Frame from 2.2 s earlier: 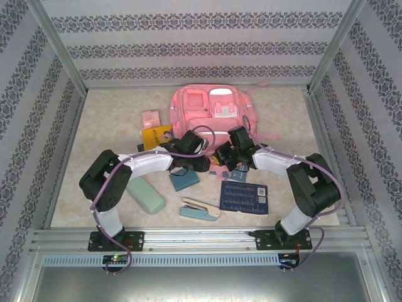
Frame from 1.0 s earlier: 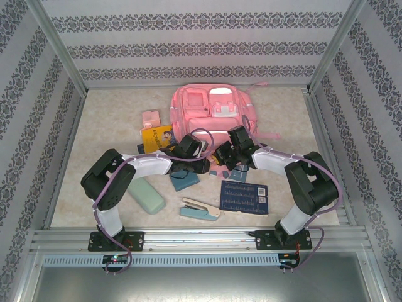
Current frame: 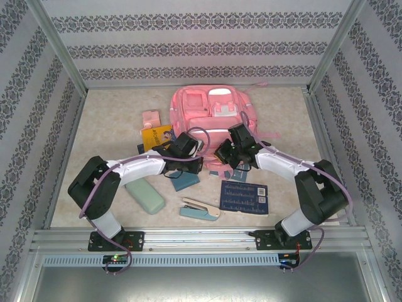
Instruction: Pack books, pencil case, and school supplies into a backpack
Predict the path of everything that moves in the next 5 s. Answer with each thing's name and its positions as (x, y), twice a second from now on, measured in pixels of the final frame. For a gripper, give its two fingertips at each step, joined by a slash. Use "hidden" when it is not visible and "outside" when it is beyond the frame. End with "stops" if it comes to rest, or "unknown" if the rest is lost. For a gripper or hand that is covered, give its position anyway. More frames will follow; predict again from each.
pink backpack: (214, 126) (216, 126) (219, 127) (221, 127) (223, 126) (224, 125) (225, 124) (227, 123) (225, 121) (219, 120) (208, 129)
robot's left gripper: (202, 167)/(202, 167) (197, 159)/(197, 159) (201, 152)/(202, 152) (219, 159)/(219, 159) (227, 159)/(227, 159) (226, 159)/(226, 159) (220, 157)/(220, 157) (204, 148)/(204, 148) (195, 133)/(195, 133) (185, 123)/(185, 123) (176, 140)/(176, 140)
robot's right gripper: (216, 154)/(216, 155) (224, 146)/(224, 146) (232, 135)/(236, 139) (243, 142)/(252, 151) (235, 150)/(241, 162) (234, 150)/(234, 150) (238, 148)/(238, 149) (238, 146)/(239, 147) (224, 140)/(228, 147) (220, 139)/(228, 144) (221, 142)/(231, 146)

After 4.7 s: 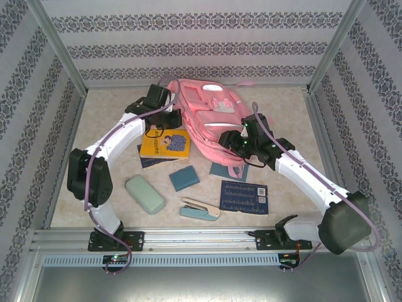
pink backpack: (215, 121) (203, 135) stops
blue and cream stapler: (200, 209) (200, 209) (200, 209) (200, 209) (200, 209) (200, 209) (205, 194) (231, 150) (252, 148) (260, 147) (259, 148)
robot's left gripper: (182, 122)/(182, 122) (171, 150)/(176, 149) (165, 145)/(175, 144) (158, 154)/(169, 153) (155, 155)/(167, 155) (156, 155)/(167, 155) (156, 154)/(167, 153) (184, 138)/(195, 138) (213, 135)/(223, 137) (223, 146)/(224, 146) (221, 133)/(221, 133)
robot's right gripper: (220, 140)/(229, 145) (222, 148)/(232, 151) (222, 162)/(232, 162) (197, 198)/(203, 189) (199, 205)/(202, 197) (200, 206)/(202, 202) (200, 195)/(201, 193) (240, 147)/(242, 147) (263, 147)/(265, 148) (263, 149)/(265, 151) (262, 151)/(264, 153)

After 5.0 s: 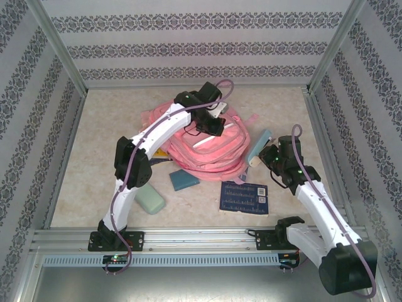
blue and cream stapler: (259, 148) (247, 140) hidden hidden hidden hidden hidden (208, 138) hidden hidden hidden
robot's left gripper: (222, 134)/(222, 134) (218, 125)/(218, 125) (211, 123)/(223, 128) (224, 141)/(236, 152) (224, 144)/(229, 150) (224, 138)/(224, 138) (216, 120)/(216, 120) (216, 116)/(216, 116) (220, 112)/(220, 112) (223, 108)/(223, 108) (220, 104)/(220, 104)
robot's right gripper: (262, 151)/(264, 153) (250, 144)/(251, 145) (238, 138)/(239, 140) (237, 136)/(238, 138) (237, 137)/(238, 139) (239, 139)/(240, 141) (225, 148)/(226, 149) (206, 136)/(206, 137) (194, 122)/(194, 124) (188, 111)/(189, 119) (195, 111)/(197, 122)

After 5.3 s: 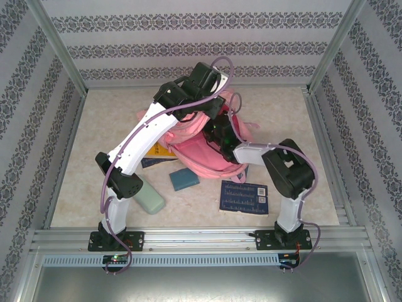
pink backpack: (203, 135) (200, 133) (196, 131) (195, 128) (190, 121) stops
mint green pencil case: (145, 194) (145, 194) (145, 194) (145, 194) (145, 194) (145, 194) (143, 194) (141, 194) (143, 192) (150, 182) (191, 160)
small pink pencil sharpener: (146, 119) (146, 119) hidden (138, 115) (131, 112) (131, 112) (131, 112) (131, 112) (131, 112) (131, 112) hidden
robot's left gripper: (218, 102)/(219, 102) (216, 102)/(216, 102) (207, 104)/(207, 104) (215, 119)/(215, 119) (208, 124)/(209, 124) (206, 118)/(206, 118) (205, 113)/(205, 113) (204, 111)/(204, 111) (204, 111)/(204, 110) (201, 108)/(201, 108) (197, 104)/(197, 104)
robot's right gripper: (197, 112)/(201, 122) (206, 124)/(211, 129) (220, 133)/(229, 134) (186, 174)/(200, 164) (153, 198)/(168, 181) (146, 207)/(161, 190) (137, 205)/(153, 188) (139, 204)/(154, 188) (141, 202)/(152, 189) (151, 194)/(163, 181) (189, 180)/(202, 170)

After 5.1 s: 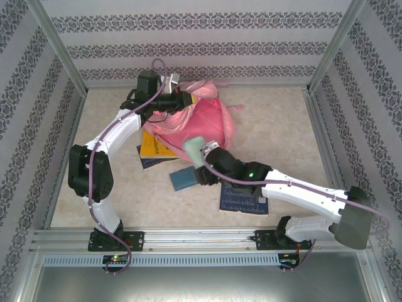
pink backpack: (190, 121) (190, 120) (191, 120) (194, 120) (196, 121) (200, 120) (201, 117) (203, 117) (205, 119) (205, 122) (203, 125)
mint green pencil case: (200, 156) (209, 138) (195, 128) (198, 131) (206, 130) (199, 126) hidden hidden hidden hidden hidden
robot's left gripper: (197, 100)/(197, 100) (197, 89)/(197, 89) (207, 91)/(208, 91) (209, 92)/(209, 92) (211, 90)/(211, 90) (215, 86)/(215, 85) (217, 84)/(217, 84) (217, 83)/(217, 82) (217, 85)/(217, 84) (219, 90)/(219, 90) (227, 116)/(230, 116)
robot's right gripper: (197, 170)/(211, 163) (202, 146)/(216, 143) (189, 134)/(202, 127) (193, 143)/(206, 133) (202, 133)/(213, 133) (188, 120)/(194, 129) (175, 104)/(180, 118) (180, 110)/(187, 125) (192, 112)/(200, 127) (208, 118)/(217, 132) (253, 125)/(268, 138)

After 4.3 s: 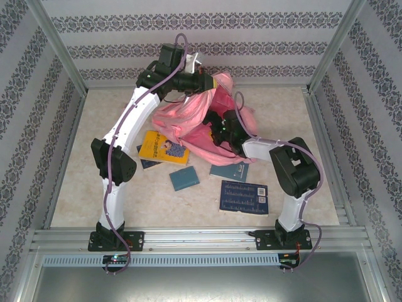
small pink pencil sharpener: hidden hidden (131, 113) (131, 113) (131, 113) (131, 113) (131, 113) (131, 114) (134, 116) (138, 120) (153, 128)
robot's left gripper: (217, 86)/(217, 86) (223, 102)/(225, 102) (220, 115)/(229, 115) (143, 91)/(163, 88) (131, 108)/(150, 106) (124, 110)/(143, 106) (124, 109)/(141, 106) (124, 114)/(140, 111) (129, 114)/(142, 110) (129, 115)/(141, 108) (143, 129)/(155, 124)
robot's right gripper: (200, 116)/(208, 130) (230, 118)/(243, 130) (256, 130)/(274, 141) (233, 137)/(254, 141) (230, 140)/(250, 142) (227, 141)/(247, 143) (226, 142)/(245, 145) (224, 143)/(243, 146) (224, 143)/(242, 146) (218, 141)/(236, 143) (210, 141)/(225, 143)

